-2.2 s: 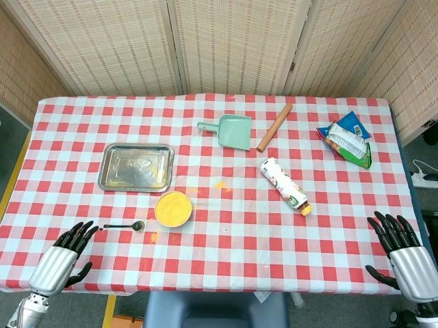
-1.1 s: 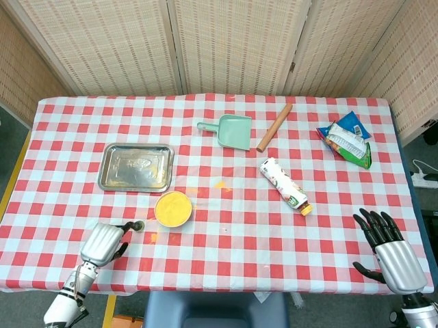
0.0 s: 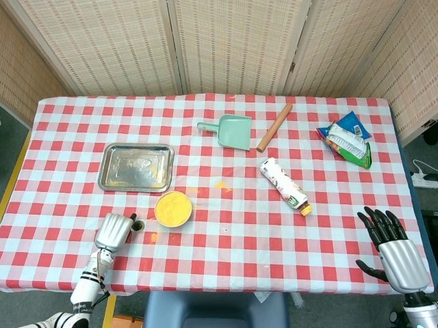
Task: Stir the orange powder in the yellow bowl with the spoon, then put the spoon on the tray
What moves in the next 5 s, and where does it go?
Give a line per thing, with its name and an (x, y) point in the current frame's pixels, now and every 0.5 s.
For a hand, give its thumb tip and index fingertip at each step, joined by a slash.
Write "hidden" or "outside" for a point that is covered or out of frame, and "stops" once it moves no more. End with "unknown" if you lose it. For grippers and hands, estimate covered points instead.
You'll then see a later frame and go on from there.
small dark metal spoon: (126, 226) (126, 226) (125, 227) (120, 221) (114, 213) (149, 209) (161, 204) stops
left robot hand: (130, 228)/(135, 215) (131, 228)/(135, 216) (130, 228)/(134, 216) (126, 222)/(129, 210) (121, 215)/(123, 203) (158, 212)/(161, 201) (171, 208)/(173, 197) (172, 204)/(174, 193) (158, 205)/(161, 194) (148, 207)/(151, 198) (151, 207)/(153, 200)

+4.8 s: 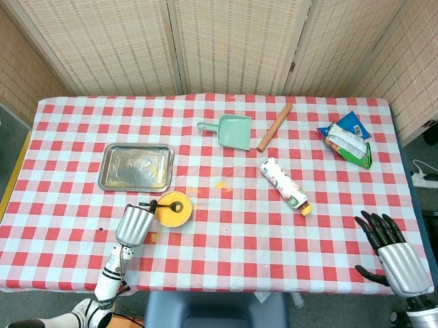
small dark metal spoon: (163, 206) (163, 206) (163, 206) (162, 206) (162, 207) (162, 207) (162, 207) (162, 210) (163, 212) stops
left robot hand: (152, 208)/(155, 201) (149, 207)/(151, 199) (146, 207)/(149, 198) (145, 207)/(147, 198) (146, 208)/(148, 199) (146, 208)/(148, 198) (146, 208)/(148, 200) (146, 212)/(149, 202) (146, 216)/(149, 205) (146, 220)/(148, 208) (144, 222)/(147, 209)

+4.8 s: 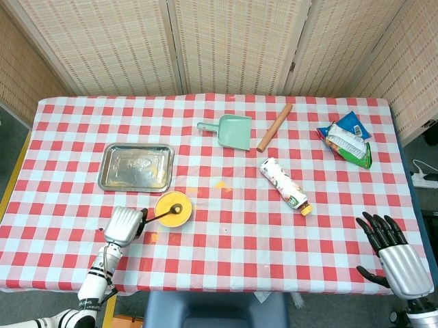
left robot hand: (144, 221)/(146, 209) (144, 223)/(148, 209) (145, 225)/(150, 210) (146, 226)/(150, 214) (150, 227)/(153, 218) (153, 228)/(154, 221) (152, 228)/(153, 221) (149, 223)/(148, 215) (145, 219)/(146, 213) (146, 215)/(146, 209) (150, 215)/(151, 207)

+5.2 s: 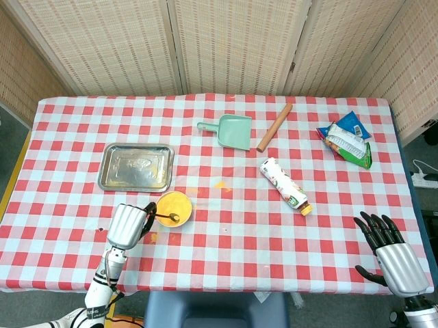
small dark metal spoon: (162, 216) (164, 213) (168, 202) (161, 198) (153, 208) (162, 204) (165, 197) (165, 196) (167, 194) (167, 199) (161, 206)
left robot hand: (153, 215)/(155, 207) (159, 211)/(162, 202) (163, 200)/(164, 191) (156, 196)/(156, 188) (148, 207)/(149, 198) (158, 202)/(159, 193) (162, 195)/(163, 186) (162, 194)/(163, 185) (164, 193)/(165, 184) (162, 198)/(163, 189) (153, 203)/(154, 194)
right robot hand: (356, 266)/(355, 218) (357, 265)/(357, 217) (360, 263)/(360, 214) (359, 262)/(359, 214) (356, 264)/(355, 216) (358, 262)/(359, 214) (360, 260)/(361, 212) (360, 260)/(361, 211) (361, 259)/(362, 210) (360, 259)/(362, 210) (357, 261)/(357, 212)

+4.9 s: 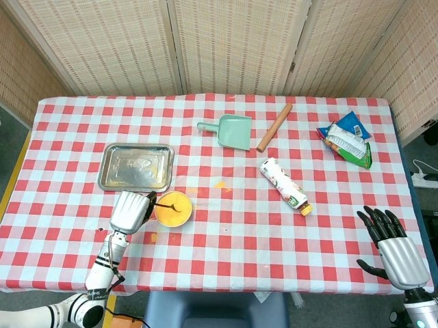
small dark metal spoon: (162, 206) (157, 206) (166, 198) (165, 199) (159, 204) (153, 210) (157, 212) (164, 205) (162, 199) (153, 203) (154, 206)
left robot hand: (153, 204)/(155, 195) (150, 202)/(151, 193) (159, 195)/(161, 185) (158, 197)/(160, 187) (151, 202)/(154, 191) (145, 207)/(149, 196) (150, 208)/(156, 198) (159, 202)/(164, 192) (157, 197)/(161, 187) (155, 201)/(159, 190) (159, 204)/(163, 194)

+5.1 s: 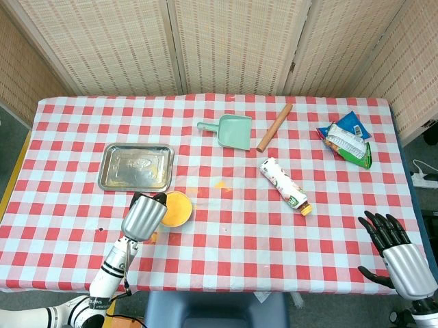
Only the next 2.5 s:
small dark metal spoon: (155, 206) (159, 194) (156, 171) (148, 168) (150, 174) (151, 174)
left robot hand: (159, 204)/(164, 195) (157, 192)/(160, 181) (144, 168)/(143, 157) (136, 165)/(134, 151) (141, 174)/(140, 152) (148, 183)/(149, 152)

